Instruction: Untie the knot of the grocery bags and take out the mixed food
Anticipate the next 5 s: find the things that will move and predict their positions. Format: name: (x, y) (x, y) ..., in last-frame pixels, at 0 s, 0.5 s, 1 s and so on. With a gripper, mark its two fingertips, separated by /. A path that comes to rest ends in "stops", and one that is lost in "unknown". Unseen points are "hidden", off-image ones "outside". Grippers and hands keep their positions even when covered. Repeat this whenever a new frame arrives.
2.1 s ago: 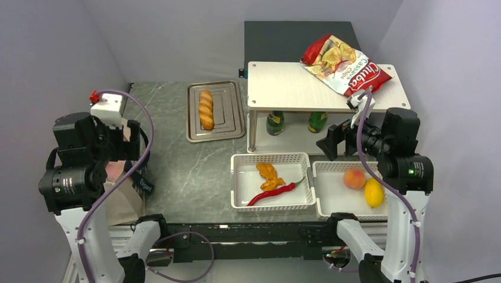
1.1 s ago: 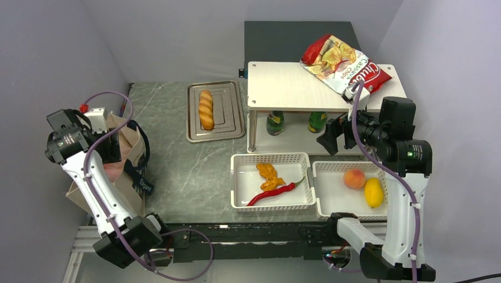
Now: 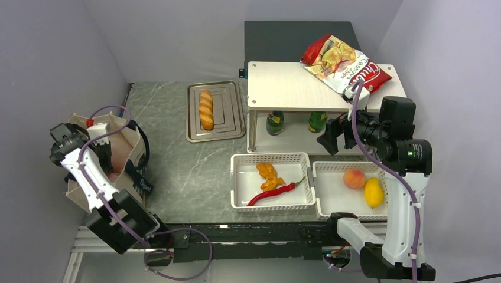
pink plastic grocery bag: (112, 162) (107, 146) (103, 104) (180, 132) (176, 177) (187, 178) (186, 179) (183, 180) (182, 182) (201, 189) (203, 187)
robot's left gripper: (111, 170)/(112, 170) (91, 141)/(91, 141) (87, 97)/(87, 97) (163, 121)/(163, 121) (172, 167)/(172, 167) (181, 169)/(185, 173) (163, 152)/(172, 172) (129, 128)/(142, 137) (120, 128)/(134, 135) (135, 141)/(147, 150) (183, 162)/(185, 178)
robot's right gripper: (318, 138)/(340, 124) (318, 140)/(339, 126) (320, 135)/(342, 120) (316, 136)/(335, 117) (298, 166)/(306, 142) (277, 168)/(280, 141) (248, 167)/(249, 139) (190, 174)/(191, 150) (168, 176)/(169, 163) (201, 185)/(201, 182) (207, 182)/(207, 181)

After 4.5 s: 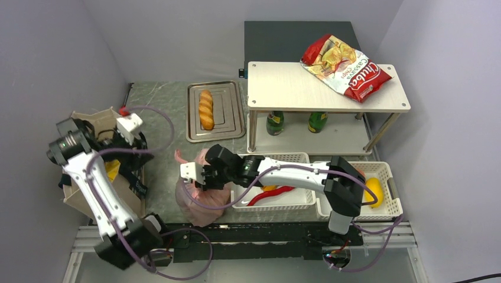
pink plastic grocery bag: (203, 190) (204, 187) (198, 182) (192, 178) (189, 176) (183, 173) (186, 179) (186, 180) (184, 178) (180, 174) (172, 163)
robot's left gripper: (141, 143)/(153, 155) (186, 162)/(188, 178) (195, 172)/(196, 187) (175, 162)/(175, 162) (161, 163)/(161, 163) (151, 161)/(151, 161) (154, 166)/(154, 166) (155, 146)/(165, 167) (176, 155)/(178, 162) (152, 146)/(153, 146) (140, 132)/(140, 132)
robot's right gripper: (202, 186)/(202, 183) (207, 181)/(207, 180) (205, 172)/(205, 172) (208, 166)/(208, 166) (220, 167)/(220, 167) (216, 170)/(216, 161) (196, 166)/(196, 155) (200, 158)/(200, 158) (195, 156)/(195, 156) (206, 149)/(207, 148) (214, 147)/(214, 146)

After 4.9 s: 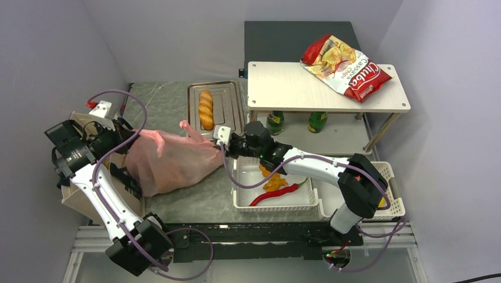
pink plastic grocery bag: (171, 162) (179, 171) (179, 171) (178, 168) (176, 167) (176, 167) (176, 165) stops
robot's left gripper: (139, 133)/(139, 133) (158, 158)/(158, 158) (153, 159)/(153, 159) (148, 163)/(152, 170) (165, 125)/(178, 146) (175, 124)/(187, 136) (179, 131)/(180, 132) (166, 130)/(166, 130) (166, 131)/(166, 131) (154, 127)/(154, 127) (141, 116)/(152, 119)
robot's right gripper: (214, 146)/(214, 146) (195, 137)/(199, 125) (211, 136)/(211, 136) (212, 114)/(213, 114) (209, 117)/(209, 117) (208, 116)/(208, 116) (207, 116)/(207, 115) (200, 125)/(213, 106) (203, 140)/(212, 128) (213, 128)/(214, 128) (201, 123)/(207, 113)

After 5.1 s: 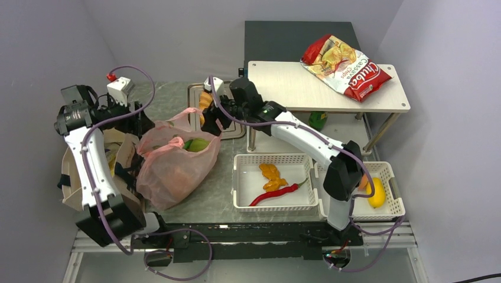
pink plastic grocery bag: (176, 163) (175, 162) (174, 161) (174, 160) (184, 158) (187, 159) stops
robot's left gripper: (138, 117)/(155, 124) (164, 107)/(180, 122) (170, 112)/(180, 122) (149, 115)/(149, 115) (132, 106)/(148, 114) (165, 139)/(174, 162) (162, 158)/(162, 158) (133, 148)/(133, 148) (141, 145)/(145, 152) (142, 134)/(154, 155) (166, 129)/(176, 144)
robot's right gripper: (202, 128)/(211, 115) (208, 150)/(216, 128) (190, 170)/(190, 146) (198, 151)/(198, 151) (212, 142)/(212, 142) (210, 146)/(210, 145) (220, 148)/(220, 147) (230, 144)/(230, 143) (222, 156)/(224, 135) (201, 158)/(202, 144) (201, 165)/(201, 164)

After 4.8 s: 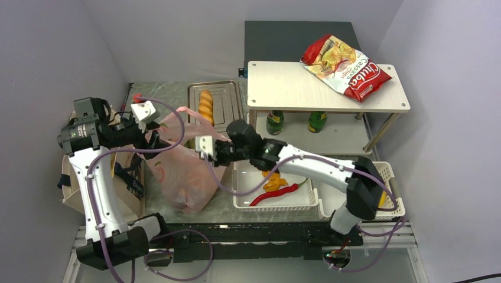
robot's left gripper: (160, 126)/(171, 144) (176, 148)/(188, 161) (187, 153)/(187, 153) (183, 166)/(183, 166) (170, 134)/(180, 155) (185, 139)/(189, 149) (185, 186)/(185, 186) (176, 196)/(175, 207) (176, 152)/(184, 179) (159, 131)/(177, 140) (163, 103)/(163, 103)
robot's right gripper: (202, 159)/(202, 158) (202, 160)/(202, 159) (201, 163)/(202, 149) (205, 159)/(209, 132) (205, 158)/(205, 157) (205, 153)/(205, 152) (201, 154)/(201, 154) (218, 172)/(217, 151) (210, 167)/(208, 144) (210, 178)/(209, 177) (190, 184)/(189, 183)

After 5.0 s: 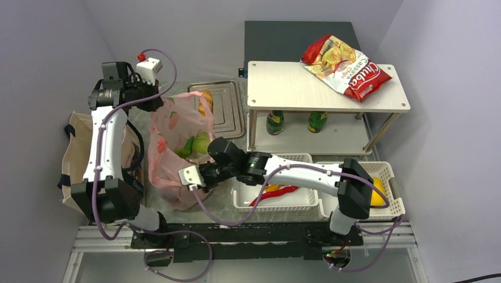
pink plastic grocery bag: (181, 154) (179, 155) (180, 158) (185, 172) (182, 170) (183, 169) (183, 167) stops
grey-white mushroom cluster: (199, 159) hidden hidden (196, 162) (196, 161) (196, 161) (195, 160) (188, 154) (203, 148) (247, 164) (253, 175)
robot's left gripper: (163, 103)/(163, 103) (150, 111)/(164, 123) (174, 174)/(177, 182) (167, 194)/(169, 210) (173, 164)/(178, 177) (161, 157)/(173, 171) (157, 155)/(171, 166) (156, 153)/(171, 163) (156, 148)/(173, 159) (160, 145)/(175, 158) (160, 145)/(175, 159)
robot's right gripper: (188, 184)/(188, 184) (199, 158)/(200, 140) (196, 145)/(201, 129) (215, 174)/(217, 151) (202, 162)/(202, 148) (205, 167)/(205, 155) (207, 165)/(207, 164) (196, 151)/(196, 151) (209, 149)/(209, 147) (258, 164)/(258, 163) (264, 183)/(266, 164)

